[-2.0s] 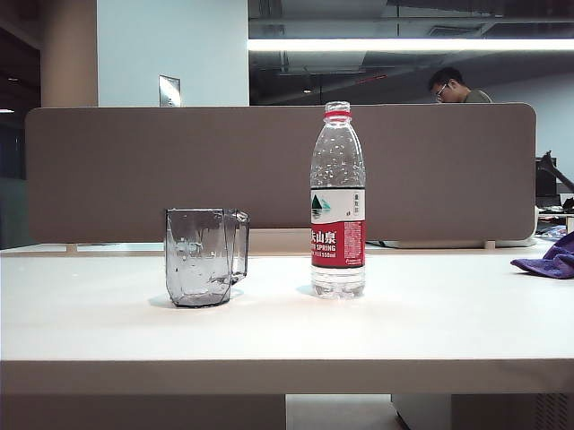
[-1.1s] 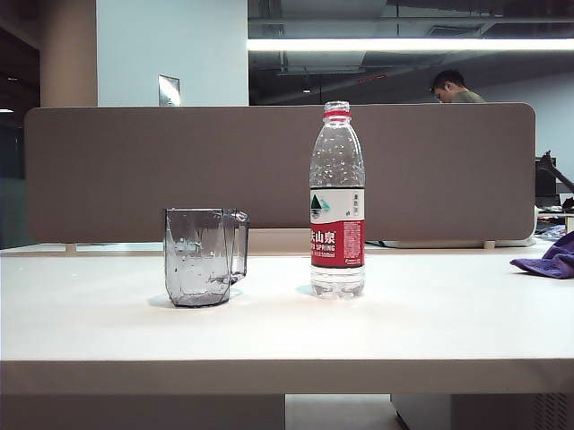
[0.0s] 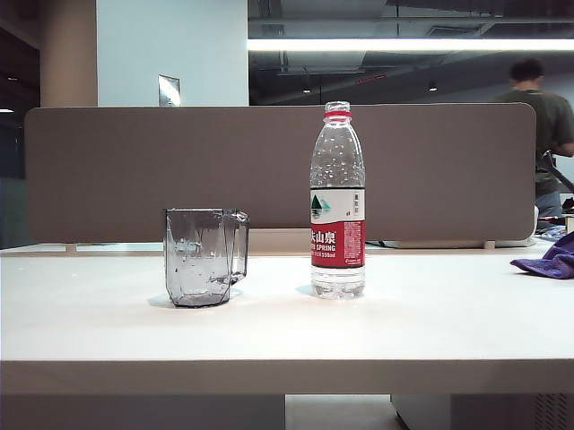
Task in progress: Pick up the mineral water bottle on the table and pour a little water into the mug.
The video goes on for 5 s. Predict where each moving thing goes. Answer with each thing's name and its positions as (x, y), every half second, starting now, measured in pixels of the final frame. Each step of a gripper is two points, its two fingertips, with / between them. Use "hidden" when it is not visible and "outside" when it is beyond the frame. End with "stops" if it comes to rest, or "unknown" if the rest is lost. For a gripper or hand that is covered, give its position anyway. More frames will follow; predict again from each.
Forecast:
clear water bottle with red label: (338, 202) (338, 202) (338, 202) (338, 202) (338, 202) (338, 202) (336, 202) (333, 202) (331, 186) (318, 148) (316, 159)
robot's right gripper: outside (507, 24)/(532, 53) (386, 133)/(435, 139) (343, 141)/(405, 152) (323, 168)/(381, 178) (318, 195)/(375, 203) (301, 193)/(354, 200) (303, 207)/(343, 213) (314, 197)/(347, 193) (299, 170)/(332, 158) (303, 184)/(325, 162)

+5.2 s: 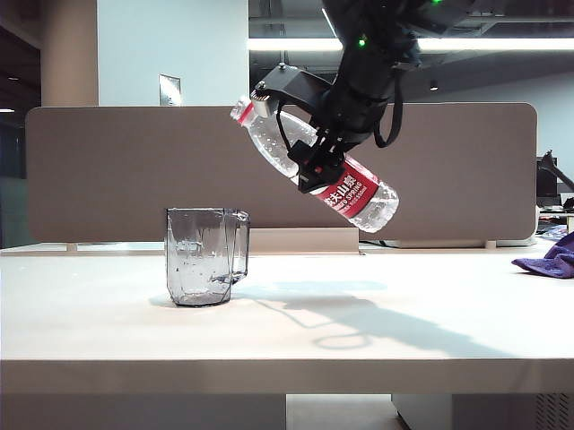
clear water bottle with red label: (316, 164) (307, 177) (297, 169) (294, 157) (293, 153) (293, 163) (293, 175) (308, 187) (322, 197) stops
robot's right gripper: (303, 189)/(321, 165) (305, 207)/(311, 176) (302, 192)/(297, 157) (300, 182)/(289, 147) (298, 177)/(287, 141) (287, 178)/(295, 145) (271, 192)/(303, 182) (278, 172)/(316, 178) (291, 201)/(330, 208) (290, 205)/(332, 213) (282, 209)/(339, 219)

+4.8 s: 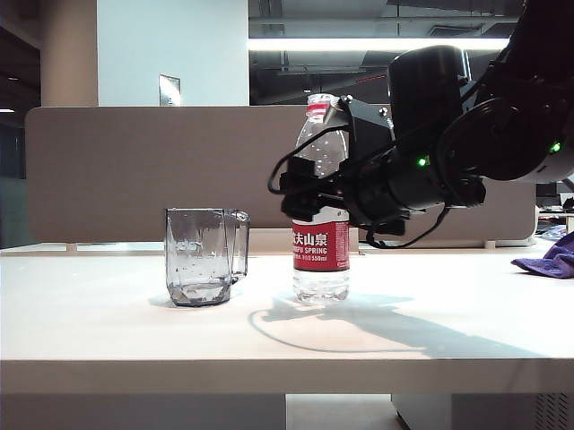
robot's right gripper: (284, 207)/(338, 217) (285, 209)/(342, 219) (319, 186)/(381, 197) (441, 142)/(442, 142) (498, 204)/(499, 204) (525, 273)/(526, 273) outside outside outside outside outside

